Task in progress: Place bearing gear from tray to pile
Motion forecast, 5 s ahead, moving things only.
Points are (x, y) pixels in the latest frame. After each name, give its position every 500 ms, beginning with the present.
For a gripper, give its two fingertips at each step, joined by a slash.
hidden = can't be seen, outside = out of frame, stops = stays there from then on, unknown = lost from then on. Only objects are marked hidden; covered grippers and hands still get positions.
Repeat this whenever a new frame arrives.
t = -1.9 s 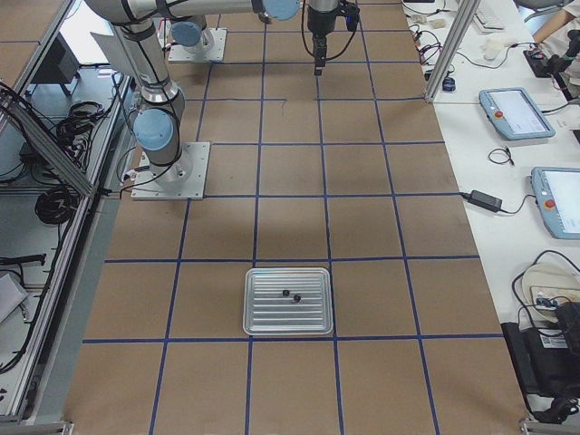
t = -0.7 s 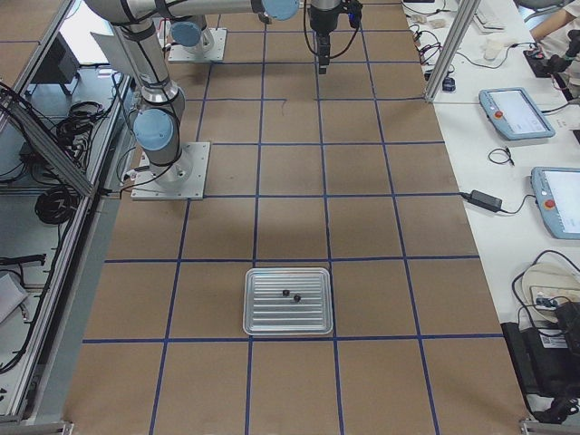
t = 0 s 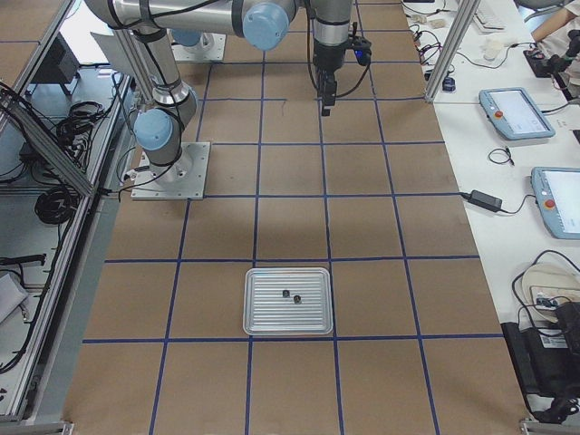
small black bearing gear: (297, 298) (297, 298) (297, 298) hidden hidden hidden hidden hidden hidden hidden (304, 199)
robot's right gripper: (321, 98)/(325, 116) (315, 182)/(318, 208) (305, 250)/(309, 278) (299, 279)/(303, 305) (294, 284)/(297, 309) (295, 287)/(297, 309) (295, 288)/(297, 309) (295, 293)/(296, 305) (295, 295)/(296, 303) (299, 281)/(300, 288) (304, 188)/(303, 194)

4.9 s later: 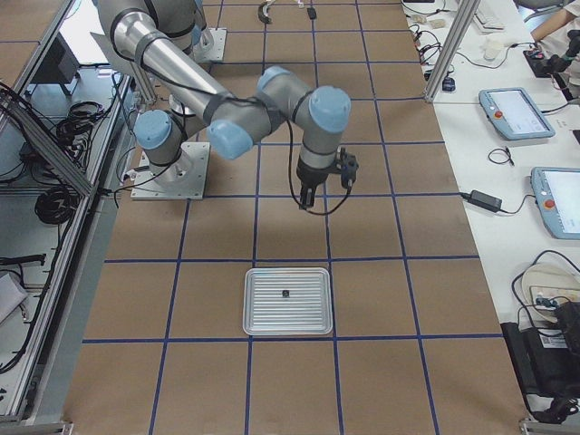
small black bearing gear: (304, 207) (307, 143) (311, 80) (315, 72) (318, 79) (320, 90) (321, 95) (321, 95) hidden hidden hidden
robot's left gripper: outside outside outside outside outside outside (313, 1)/(315, 13) (326, 32)/(326, 44) (329, 60)/(327, 72) (330, 78)/(325, 90) (327, 84)/(324, 95)
robot's right gripper: (304, 200)/(303, 207) (306, 112)/(305, 117) (312, 67)/(311, 71) (319, 67)/(319, 71) (317, 74)/(317, 78) (319, 65)/(320, 77) (327, 55)/(330, 72) (325, 74)/(329, 94) (319, 140)/(323, 164) (312, 232)/(321, 258) (293, 273)/(300, 297)

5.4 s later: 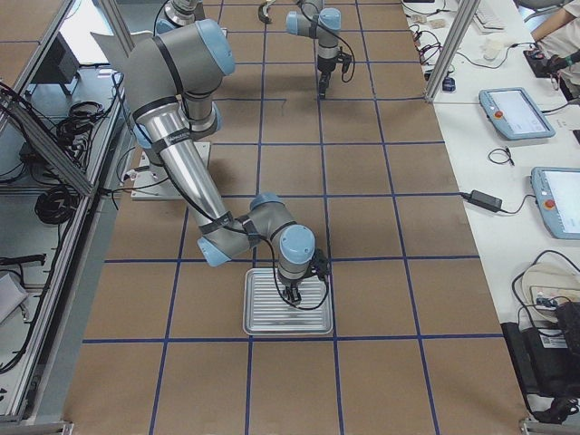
small black bearing gear: (321, 95) (321, 95) (322, 93) (331, 67) (325, 25) hidden hidden hidden hidden hidden hidden
small black bearing gear: (285, 293) (285, 293) (286, 293) (287, 292) (297, 224) (311, 148) (319, 103) (318, 91) (316, 79) (314, 75) (312, 81)
robot's left gripper: (326, 86)/(323, 97) (324, 90)/(322, 97) (324, 92)/(323, 95) (332, 65)/(332, 68) (331, 20)/(331, 23) outside outside (289, 2)/(289, 4) (291, 6)/(292, 8) outside/(303, 5) outside/(321, 8)
robot's right gripper: (285, 277)/(291, 300) (283, 278)/(288, 299) (284, 286)/(286, 293) (283, 283)/(285, 291) (294, 229)/(296, 236) (312, 144)/(314, 150) (320, 75)/(320, 79) (314, 57)/(314, 61) (314, 66)/(315, 70) (315, 70)/(315, 74) (316, 66)/(317, 75)

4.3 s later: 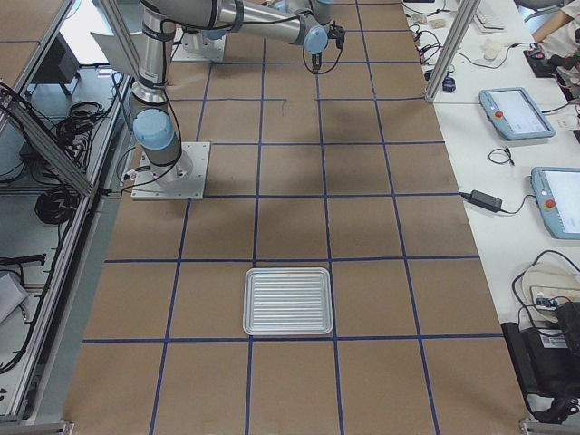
small black bearing gear: (315, 73) (313, 79) (311, 85) (309, 91) (309, 91) (309, 91) (309, 91) (309, 91) (309, 91) hidden hidden
robot's left gripper: (293, 3)/(294, 8) outside/(314, 4) (325, 4)/(325, 13) (329, 24)/(329, 35) (326, 49)/(324, 61) (322, 67)/(319, 79) (318, 78)/(314, 90) (315, 81)/(312, 91) (313, 85)/(311, 92) (315, 84)/(314, 88) (324, 57)/(323, 60)
robot's right gripper: (314, 70)/(315, 74) (315, 70)/(315, 75) (321, 58)/(322, 71) (325, 54)/(325, 70) (317, 66)/(315, 82) (316, 66)/(313, 82) (322, 62)/(318, 79) stops

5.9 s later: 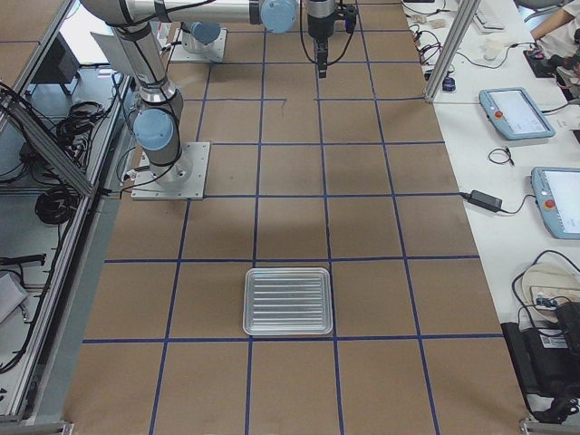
robot's left gripper: (311, 9)/(310, 11) (296, 6)/(295, 8) (293, 7)/(293, 9) (291, 7)/(291, 9) (291, 7)/(290, 10) (293, 3)/(291, 9) (292, 4)/(291, 11) (292, 5)/(291, 10) outside/(296, 3) outside outside

